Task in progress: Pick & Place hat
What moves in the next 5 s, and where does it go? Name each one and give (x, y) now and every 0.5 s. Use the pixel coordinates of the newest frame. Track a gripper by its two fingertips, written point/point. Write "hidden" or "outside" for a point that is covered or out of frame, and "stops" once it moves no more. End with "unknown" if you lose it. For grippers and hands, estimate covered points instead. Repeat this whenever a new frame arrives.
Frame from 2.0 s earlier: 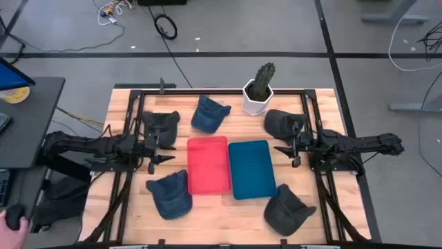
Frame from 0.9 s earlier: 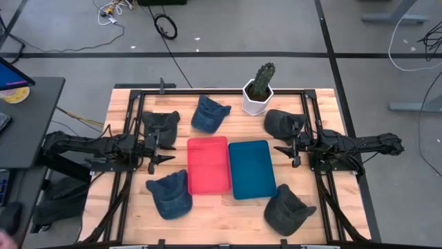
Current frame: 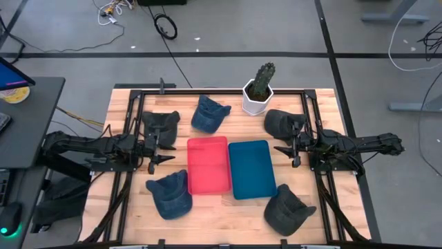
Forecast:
robot's right gripper: (274, 147)/(274, 138) (274, 147)/(274, 138) (274, 147)/(274, 138) (274, 147)/(274, 138) (274, 147)/(274, 137) (310, 126)/(311, 114) (343, 110)/(346, 98) (358, 54)/(366, 50) (354, 49)/(367, 49) (356, 45)/(368, 46) (366, 30)/(377, 30)

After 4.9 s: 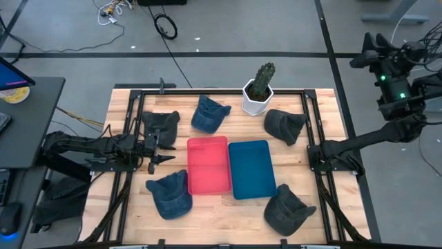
robot's right gripper: (365, 33)/(375, 34) (357, 28)/(365, 26) (325, 56)/(336, 57) (310, 57)/(318, 56) (302, 60)/(310, 60) (292, 92)/(301, 93) (289, 105)/(298, 106) (277, 117)/(286, 117) (279, 121)/(287, 121) stops

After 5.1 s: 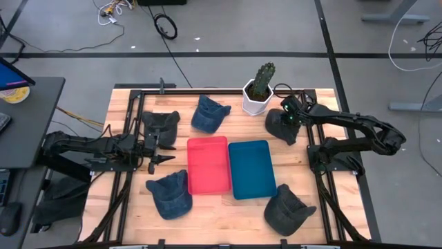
dark gray cap: (285, 125) (286, 111) (276, 124) (266, 137) (255, 162) (251, 172) stops
robot's right gripper: (282, 120)/(283, 120) (283, 108)/(283, 108) (278, 108)/(278, 108) (271, 136)/(271, 136) (262, 166)/(262, 166) (257, 175)/(257, 175) (255, 177)/(255, 177) (255, 175)/(252, 170) (257, 176)/(255, 164) (265, 189)/(269, 178) (281, 206)/(288, 196)

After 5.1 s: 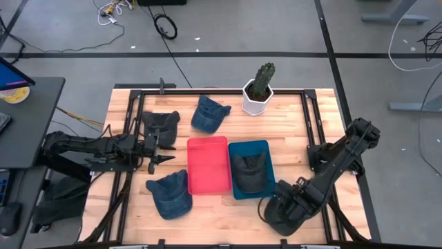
dark gray cap: (287, 211) (287, 211) (287, 212) (280, 212) (265, 185) (255, 170) (253, 170) stops
robot's right gripper: (284, 207)/(290, 198) (288, 215)/(294, 207) (289, 216)/(290, 215) (290, 215)/(290, 215) (272, 185)/(272, 185) (265, 167)/(265, 167) (262, 170)/(262, 170) (262, 174)/(262, 174) (259, 174)/(259, 173) (259, 175)/(257, 168) (242, 159)/(242, 150)

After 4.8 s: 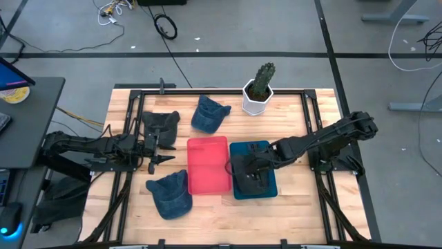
robot's left gripper: (176, 150)/(175, 157) (176, 149)/(175, 157) (176, 147)/(176, 155) (176, 146)/(176, 153) (175, 138)/(176, 146) (175, 136)/(176, 144) (172, 128)/(174, 135) (164, 122)/(168, 128) (160, 114)/(165, 119) (158, 118)/(163, 123) (154, 125)/(158, 130)
robot's right gripper: (247, 173)/(246, 164) (240, 154)/(239, 144) (259, 142)/(258, 132) (280, 143)/(279, 133) (289, 146)/(287, 136) (283, 150)/(282, 140) (276, 148)/(276, 139) stops

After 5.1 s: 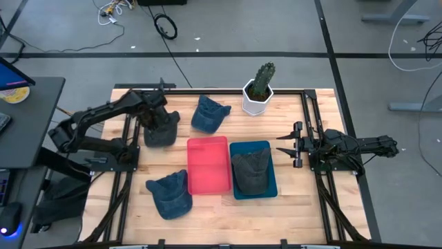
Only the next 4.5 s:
dark gray cap: (160, 129) (160, 129) (160, 129) (160, 129) (160, 129) (160, 128) (160, 124) (162, 127) (176, 143) (182, 150)
robot's left gripper: (152, 126)/(156, 132) (156, 124)/(159, 130) (157, 126)/(160, 131) (159, 125)/(162, 130) (159, 129)/(162, 134) (161, 130)/(161, 131) (162, 126)/(162, 126) (162, 130)/(162, 130) (173, 146)/(173, 146) (176, 152)/(176, 152)
robot's right gripper: (276, 148)/(276, 139) (276, 148)/(276, 139) (276, 148)/(276, 139) (276, 148)/(276, 139) (276, 148)/(276, 139) (276, 148)/(276, 139) (276, 148)/(276, 139) (276, 148)/(276, 139) (284, 145)/(281, 137) (289, 134)/(287, 126)

